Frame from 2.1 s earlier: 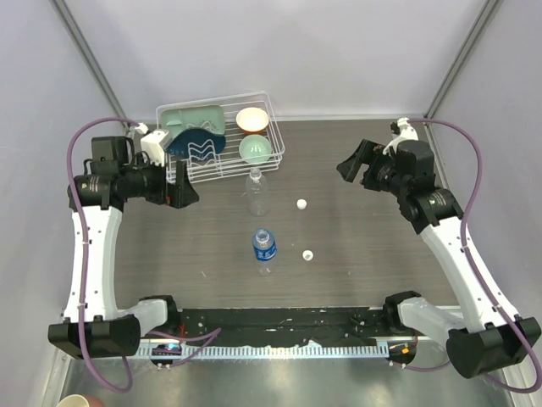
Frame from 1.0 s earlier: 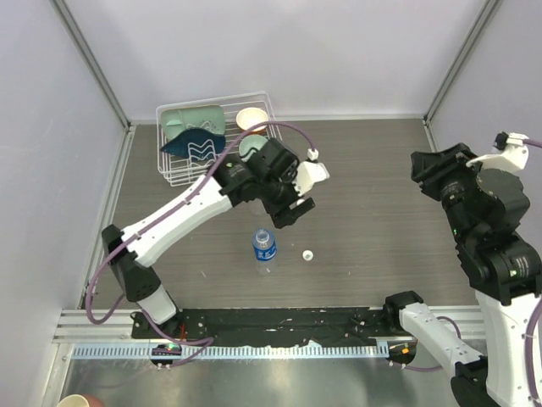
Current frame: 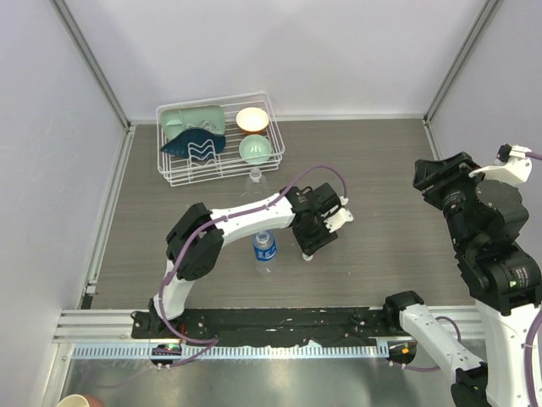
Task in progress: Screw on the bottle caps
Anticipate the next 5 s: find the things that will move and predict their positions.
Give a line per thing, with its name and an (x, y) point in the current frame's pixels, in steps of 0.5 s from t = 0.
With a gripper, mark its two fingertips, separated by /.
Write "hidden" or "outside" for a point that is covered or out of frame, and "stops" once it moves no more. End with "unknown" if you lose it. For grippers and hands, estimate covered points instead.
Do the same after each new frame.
white bottle cap: (307, 255) (307, 255) (308, 255) (309, 256) hidden hidden (287, 175) (292, 168) stops
robot's left gripper: (306, 244)/(311, 255) (304, 248)/(309, 258) (306, 251)/(310, 258) (309, 254)/(309, 254) (298, 193)/(298, 194) (266, 181)/(267, 182) (284, 169)/(284, 169) (290, 162)/(291, 162) (290, 166)/(290, 166) (288, 165)/(289, 165) (282, 160)/(290, 171)
robot's right gripper: (418, 160)/(433, 170) (414, 162)/(429, 171) (415, 163)/(429, 172) (414, 164)/(427, 171) (383, 155)/(396, 167) (323, 153)/(326, 170) (302, 154)/(297, 170) (293, 155)/(287, 170) (289, 157)/(284, 170) (286, 160)/(282, 169) (287, 163)/(285, 169)

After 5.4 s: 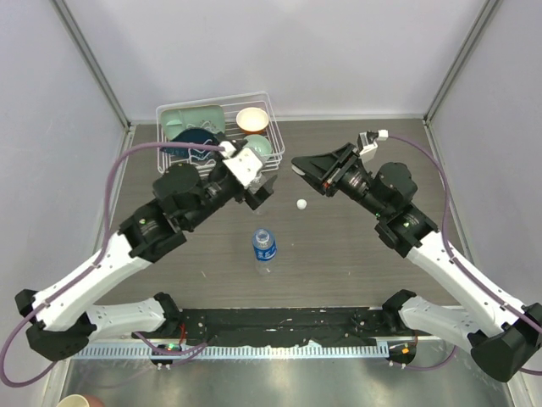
clear bottle with blue label: (264, 250) (264, 250) (264, 250) (264, 250) (263, 250) (254, 258) (261, 266) (260, 273) stops
robot's left gripper: (249, 143)/(277, 176) (243, 228)/(259, 257) (250, 221)/(269, 243) (255, 228)/(273, 246) (263, 230)/(273, 241) (274, 232)/(282, 247) (288, 256)/(292, 268) (287, 247)/(295, 275) (254, 255)/(260, 286) (236, 260)/(241, 290) (240, 262)/(244, 288)
robot's right gripper: (294, 161)/(295, 166) (315, 156)/(320, 160) (320, 159)/(325, 163) (329, 163)/(335, 166) (329, 169)/(335, 172) (337, 165)/(343, 168) (349, 162)/(357, 165) (350, 163)/(358, 165) (351, 161)/(359, 163) (348, 161)/(356, 163) (343, 163)/(351, 165)

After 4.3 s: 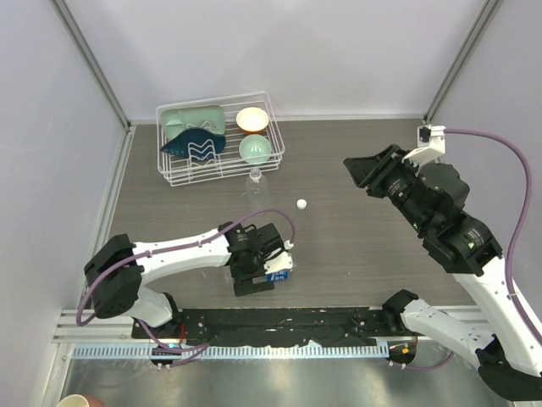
clear bottle with blue label: (260, 271) (260, 271) (262, 268) (263, 212) (267, 221) (281, 228) (288, 230) (285, 230) (283, 230) (281, 231) (278, 230)
robot's left gripper: (238, 261)/(242, 291) (239, 259)/(244, 288) (243, 270)/(245, 280) (246, 218)/(250, 232) (259, 245)/(266, 257) (289, 232)/(295, 243) (295, 241)/(300, 253) (294, 239)/(298, 252) (292, 239)/(296, 251) (289, 240)/(293, 252) (285, 242)/(290, 254)
robot's right gripper: (349, 161)/(357, 163) (343, 162)/(351, 164) (341, 160)/(349, 162) (338, 141)/(347, 141) (320, 148)/(328, 145) (296, 163)/(302, 157) (275, 187)/(281, 179) (278, 192)/(283, 183) (274, 196)/(278, 188) (270, 197)/(274, 188) (270, 199)/(276, 191)

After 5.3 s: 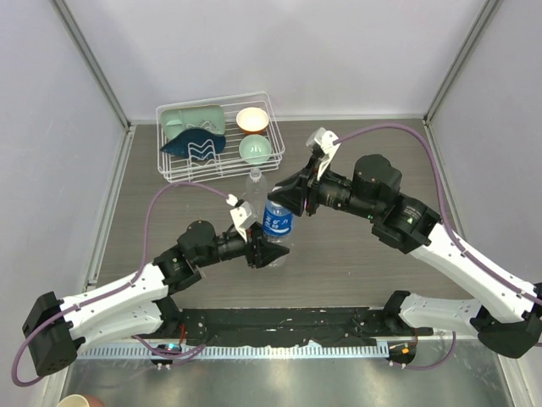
clear bottle with blue label: (277, 227) (272, 217) (270, 215) (269, 216) (267, 214) (266, 213) (263, 213) (258, 211) (260, 216) (265, 223) (267, 227)
white bottle cap: (276, 191) (271, 182) (270, 181) (270, 183) (267, 184) (265, 185) (260, 187) (251, 189) (254, 183) (263, 189) (266, 193)
robot's left gripper: (282, 235)/(288, 246) (277, 225)/(285, 234) (274, 223)/(281, 233) (275, 223)/(281, 234) (273, 219)/(280, 230) (273, 219)/(280, 230) (273, 218)/(280, 230) (274, 221)/(279, 233) (273, 227)/(277, 236) (275, 238)/(279, 247) (276, 243)/(279, 252)
robot's right gripper: (270, 195)/(275, 187) (261, 183)/(269, 176) (262, 184)/(271, 178) (260, 186)/(268, 180) (256, 191)/(267, 183) (255, 199)/(270, 186) (259, 208)/(277, 188) (278, 209)/(296, 181) (268, 228)/(283, 204) (276, 214)/(291, 189) (265, 213)/(277, 187)

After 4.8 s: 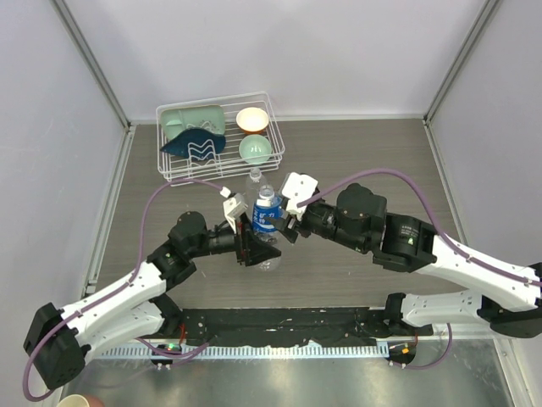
white bottle cap: (267, 192) (264, 195) (267, 191) (270, 186) (273, 182) (263, 199) (257, 207) stops
robot's left gripper: (276, 241)/(280, 250) (275, 244)/(278, 253) (275, 244)/(278, 253) (273, 241)/(276, 253) (271, 232)/(274, 247) (269, 232)/(272, 246) (269, 233)/(272, 247) stops
robot's right gripper: (266, 216)/(278, 191) (258, 212)/(269, 187) (255, 208)/(261, 193) (257, 195)/(260, 189) (270, 174)/(273, 171) (259, 193)/(261, 191) (255, 199)/(257, 197) (252, 196)/(254, 195) (255, 194)/(258, 192) (256, 197)/(261, 194) (260, 198)/(264, 194)

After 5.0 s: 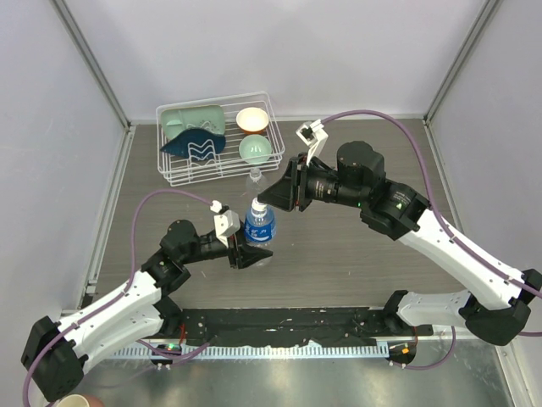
robot's right gripper: (260, 198)/(264, 194) (256, 195)/(262, 192) (257, 195)/(263, 191) (258, 195)/(264, 191) (259, 196)/(264, 192) (263, 190)/(276, 174) (258, 220)/(262, 191) (247, 216)/(250, 191) (244, 214)/(247, 196) (245, 210)/(247, 201) (248, 210)/(249, 200)

